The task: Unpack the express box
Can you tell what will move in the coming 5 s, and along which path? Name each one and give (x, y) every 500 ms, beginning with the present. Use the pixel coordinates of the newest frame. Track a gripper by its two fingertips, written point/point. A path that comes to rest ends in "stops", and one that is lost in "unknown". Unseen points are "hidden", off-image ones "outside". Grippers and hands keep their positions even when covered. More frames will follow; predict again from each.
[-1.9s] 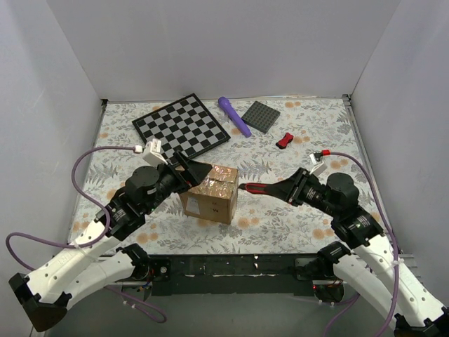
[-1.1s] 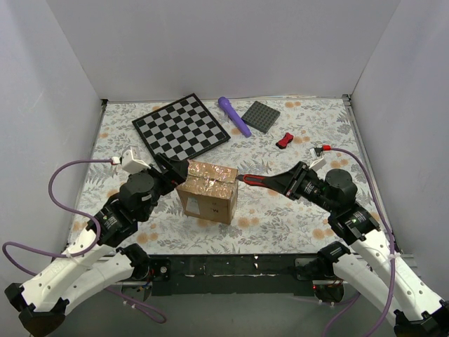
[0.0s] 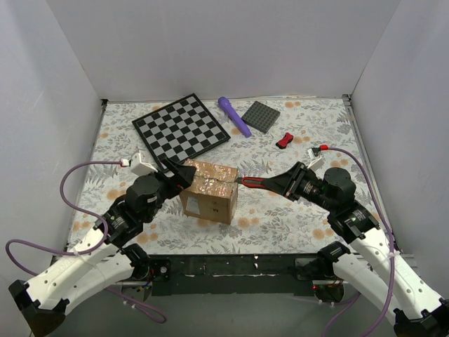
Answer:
red utility knife: (255, 183) (257, 179) (251, 175) (249, 180) (247, 185) (247, 204) (253, 211) (261, 194) (268, 176) (259, 172) (250, 174)
robot's left gripper: (177, 177)/(194, 166) (183, 174)/(199, 166) (180, 172)/(196, 163) (183, 170)/(185, 169) (180, 174)/(182, 172) (180, 177)/(182, 175) (177, 175)/(179, 172) (173, 179)/(185, 170) (156, 184)/(168, 170) (163, 207)/(163, 205) (181, 215)/(182, 214)
robot's right gripper: (262, 181)/(264, 182) (261, 178)/(263, 179) (253, 174)/(255, 175) (252, 179)/(253, 180) (252, 183)/(253, 184) (252, 195)/(253, 195) (259, 214)/(260, 213) (275, 179)/(278, 178) (270, 174)/(274, 174) (259, 168)/(262, 168) (245, 173)/(248, 172)

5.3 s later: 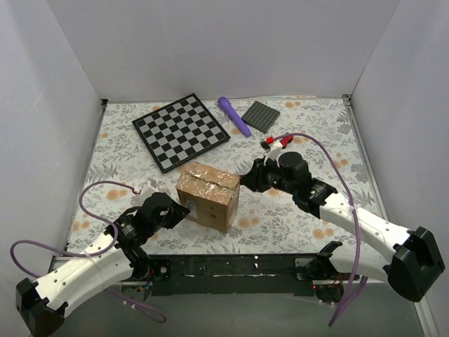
cardboard box: (208, 197) (213, 189) (217, 183) (215, 184) stops
red utility knife: (250, 180) (256, 179) (260, 177) (257, 169) (250, 162) (249, 166) (247, 168) (207, 151) (176, 180) (181, 184) (184, 185)
robot's left gripper: (186, 211)/(188, 209) (187, 208)/(198, 201) (177, 183)/(194, 171) (207, 155)/(215, 148) (251, 171)/(257, 170) (246, 158)/(248, 158) (248, 160)/(249, 160) (192, 137)/(195, 135) (160, 173)/(164, 170) (170, 173)/(173, 171) (168, 178)/(178, 170)
robot's right gripper: (240, 179)/(243, 178) (242, 182)/(245, 181) (271, 173)/(276, 172) (269, 167)/(272, 166) (259, 167)/(260, 167) (258, 169)/(258, 169) (255, 170)/(255, 169) (266, 162)/(279, 159) (269, 172)/(284, 169) (277, 177)/(290, 173) (265, 182)/(282, 177)

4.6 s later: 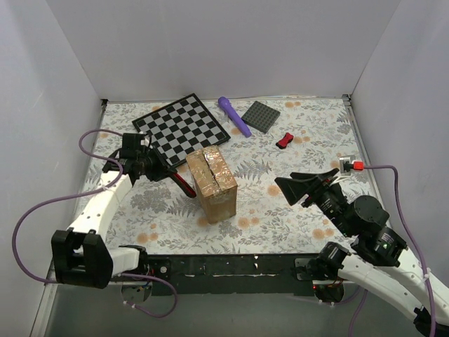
cardboard box: (213, 184) (213, 184) (213, 184) (213, 184) (213, 184) (215, 185) (217, 185) (221, 185) (232, 184) stops
robot's left gripper: (172, 173)/(175, 171) (166, 179)/(177, 169) (174, 160)/(189, 151) (180, 171)/(196, 161) (179, 170)/(195, 160) (180, 171)/(196, 162) (184, 170)/(199, 161) (187, 170)/(202, 161) (181, 162)/(200, 150) (215, 142)/(239, 136) (210, 164)/(240, 166)
robot's right gripper: (276, 177)/(290, 173) (264, 182)/(281, 177) (239, 169)/(261, 161) (218, 170)/(238, 157) (212, 173)/(232, 157) (213, 174)/(229, 159) (221, 166)/(223, 165) (227, 161)/(227, 161) (253, 163)/(253, 163) (256, 168)/(256, 168) (256, 166)/(256, 166)

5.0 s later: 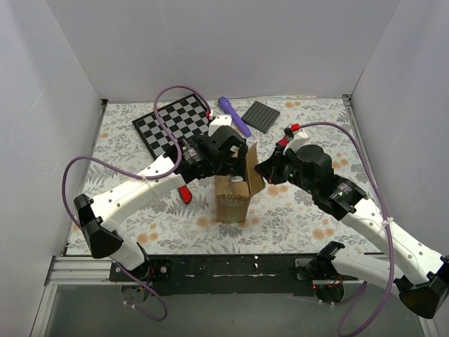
robot's left gripper: (209, 164)/(239, 166) (210, 170)/(239, 176) (203, 172)/(221, 172) (211, 165)/(212, 165) (215, 167)/(217, 166) (216, 165)/(218, 165) (212, 167)/(213, 167) stops
robot's right gripper: (257, 166)/(257, 166) (257, 166)/(257, 166) (258, 167)/(258, 167) (263, 170)/(263, 170) (263, 167)/(275, 163) (240, 154)/(242, 153) (246, 167)/(246, 167) (261, 172)/(261, 172) (266, 182)/(266, 182) (258, 157)/(259, 156) (235, 174)/(235, 174)

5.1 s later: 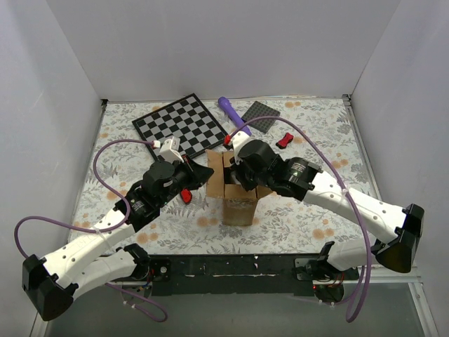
robot's left gripper: (211, 170)/(213, 169) (212, 171)/(213, 171) (212, 173)/(213, 173) (210, 174)/(212, 174) (210, 174)/(212, 174) (209, 176)/(212, 176) (194, 175)/(215, 172) (187, 140)/(209, 147) (231, 144)/(246, 161) (232, 141)/(245, 159) (233, 149)/(240, 160)
robot's right gripper: (237, 177)/(237, 177) (247, 169)/(247, 168) (238, 159)/(248, 152) (240, 146)/(251, 140) (231, 139)/(242, 133) (232, 146)/(241, 140) (234, 126)/(250, 119) (250, 143)/(266, 136) (263, 150)/(278, 144) stops

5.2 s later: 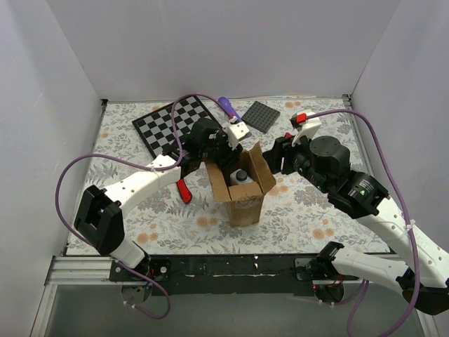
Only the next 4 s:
cardboard box: (243, 185) (246, 184) (232, 160) (237, 160) stops
white bottle with black cap: (242, 185) (246, 183) (230, 162) hidden hidden hidden hidden hidden hidden
robot's left gripper: (234, 152)/(239, 160) (234, 155)/(236, 157) (208, 146)/(210, 146) (209, 151)/(212, 151) (208, 156)/(211, 155) (208, 158)/(210, 157) stops
robot's right gripper: (264, 152)/(278, 147) (265, 152)/(279, 147) (253, 151)/(268, 144) (247, 153)/(271, 145) (248, 159)/(273, 152) (245, 161)/(269, 153) (247, 159)/(270, 152) (257, 153)/(280, 146) (270, 157)/(281, 153)

